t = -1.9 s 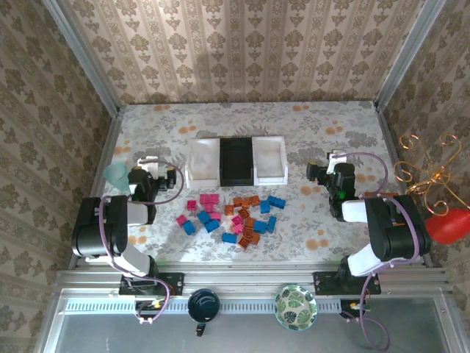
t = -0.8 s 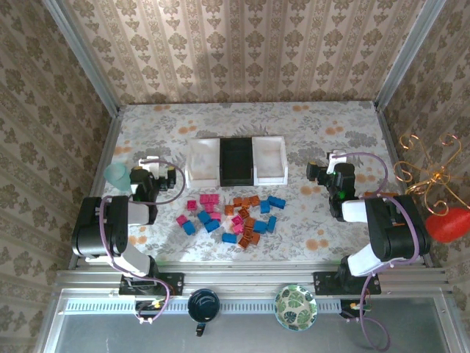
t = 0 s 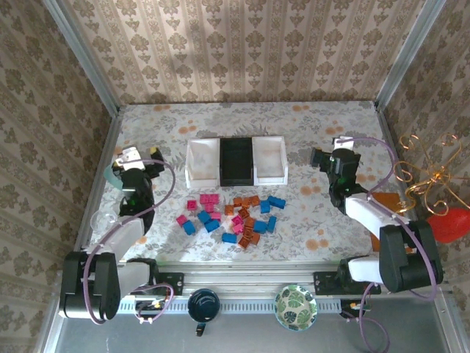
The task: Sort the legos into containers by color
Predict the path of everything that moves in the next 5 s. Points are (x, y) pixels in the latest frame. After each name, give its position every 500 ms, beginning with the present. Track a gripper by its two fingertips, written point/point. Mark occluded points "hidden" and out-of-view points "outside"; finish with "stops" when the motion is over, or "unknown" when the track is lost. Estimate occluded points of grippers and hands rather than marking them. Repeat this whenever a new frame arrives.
blue lego brick: (272, 224) (272, 224) (272, 224) (272, 224) (272, 224) (275, 240) (278, 257) (281, 273) stops
blue lego brick: (265, 207) (265, 207) (265, 207) hidden hidden hidden hidden (284, 210) hidden (284, 210) (284, 210)
long blue lego brick: (276, 201) (276, 201) (276, 201) hidden hidden hidden hidden hidden hidden (278, 190) (278, 190)
robot's left gripper: (124, 157)/(151, 148) (123, 172)/(135, 154) (148, 164)/(162, 154) (175, 180)/(193, 175) (175, 183)/(193, 178) (175, 183)/(194, 178) (176, 184)/(196, 179) (177, 184)/(197, 179) (178, 184)/(198, 180) stops
robot's right gripper: (321, 149)/(347, 153) (308, 149)/(329, 159) (276, 179)/(297, 181) (260, 202)/(277, 198) (257, 203)/(271, 200) (258, 202)/(266, 200) (261, 200)/(267, 199) (257, 193)/(271, 189) (265, 223)/(282, 216) (275, 274)/(296, 262) (274, 280)/(295, 268)

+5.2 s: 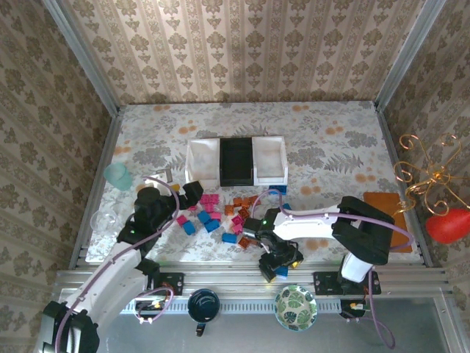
blue lego brick: (280, 271) (280, 269) hidden hidden (266, 161) hidden (267, 172) stops
robot's left gripper: (179, 185)/(199, 182) (179, 185)/(199, 182) (179, 185)/(199, 182) (177, 190)/(197, 186) (174, 197)/(196, 191) (175, 211)/(191, 205) (179, 225)/(196, 222) (184, 224)/(195, 222) (192, 210)/(200, 208) (246, 152)/(253, 152) (262, 137)/(276, 138)
robot's right gripper: (275, 279)/(293, 267) (277, 273)/(287, 265) (262, 229)/(273, 223) (258, 153)/(270, 151) (257, 147)/(277, 145) (262, 176)/(282, 174) (264, 177)/(283, 175) (264, 176)/(283, 174) (265, 175)/(284, 173) (272, 182)/(292, 181) (279, 194)/(299, 194)

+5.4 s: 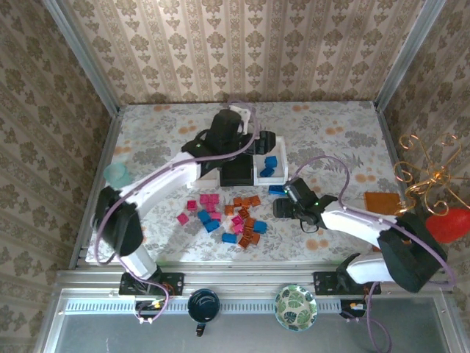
blue lego brick: hidden hidden (287, 217) (287, 218) hidden (265, 168) (263, 165) stops
robot's left gripper: (249, 135)/(273, 138) (203, 182)/(227, 185) (188, 198)/(212, 198) (189, 199)/(213, 198) (189, 199)/(213, 198) (186, 202)/(210, 201) (175, 210)/(191, 204) (175, 218)/(188, 213) (176, 220)/(188, 215) (180, 219)/(187, 216) (217, 173)/(224, 172)
robot's right gripper: (279, 207)/(298, 206) (275, 207)/(291, 206) (278, 208)/(295, 207) (282, 213)/(293, 213) (268, 165)/(278, 165) (257, 153)/(275, 153) (260, 161)/(280, 161) (262, 166)/(281, 166) (263, 166)/(282, 166) (263, 165)/(282, 165) (265, 170)/(284, 170)

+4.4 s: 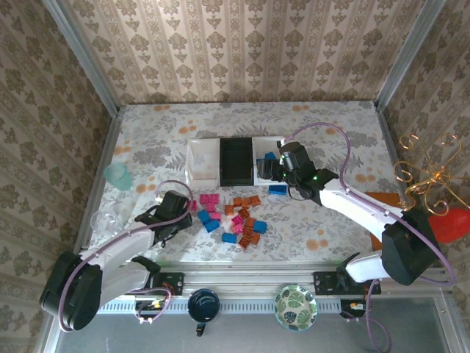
robot's left gripper: (178, 219)/(186, 216) (205, 184)/(213, 183) (235, 150)/(242, 150) (232, 142)/(250, 141) (205, 184)/(229, 187) (187, 200)/(211, 200) (184, 203)/(209, 202) (183, 203)/(208, 202) (183, 202)/(207, 202) (180, 202)/(205, 201) (170, 202)/(195, 198)
robot's right gripper: (263, 165)/(282, 165) (264, 168)/(283, 168) (269, 173)/(288, 172) (268, 180)/(287, 179) (254, 208)/(271, 203) (245, 234)/(257, 224) (250, 243)/(260, 232) (256, 249)/(266, 238) (251, 242)/(258, 234) (249, 222)/(255, 217) (204, 165)/(211, 162)

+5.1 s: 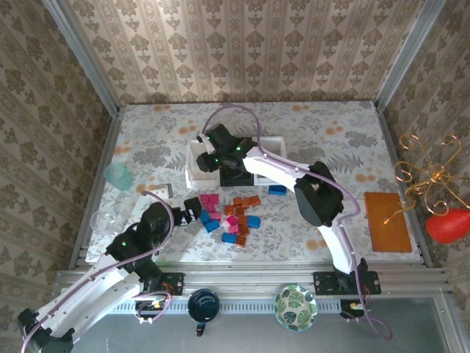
pink lego brick: hidden (192, 205) hidden hidden hidden hidden hidden hidden hidden (242, 168) (242, 168)
robot's left gripper: (170, 202)/(195, 198) (174, 207)/(198, 203) (183, 203)/(198, 200) (185, 203)/(199, 200) (186, 204)/(196, 202) (194, 196)/(202, 194) (240, 151)/(247, 151) (238, 148)/(256, 148) (209, 173)/(233, 175) (194, 189)/(218, 189) (192, 191)/(217, 191)
robot's right gripper: (201, 163)/(208, 160) (197, 161)/(212, 155) (220, 178)/(235, 172) (225, 179)/(240, 173) (226, 178)/(242, 172) (236, 181)/(252, 176) (259, 192)/(278, 188) (261, 205)/(278, 201) (239, 211)/(254, 205) (249, 218)/(262, 213) (262, 217)/(281, 210)

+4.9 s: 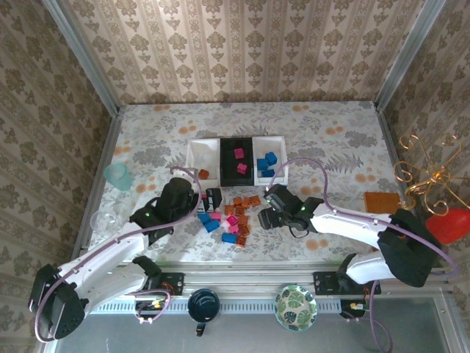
blue lego brick: (203, 217) (203, 217) (203, 217) (203, 217) hidden hidden hidden (200, 204) hidden hidden hidden
robot's left gripper: (193, 191)/(217, 191) (192, 192)/(216, 192) (188, 193)/(212, 192) (184, 201)/(208, 199) (188, 216)/(207, 215) (196, 215)/(207, 213) (186, 214)/(204, 212) (194, 213)/(205, 212) (187, 215)/(203, 213) (191, 204)/(205, 202) (190, 209)/(199, 207)
robot's right gripper: (264, 218)/(281, 212) (265, 222)/(281, 217) (264, 180)/(275, 179) (257, 147)/(270, 147) (246, 159)/(264, 158) (249, 172)/(266, 169) stops

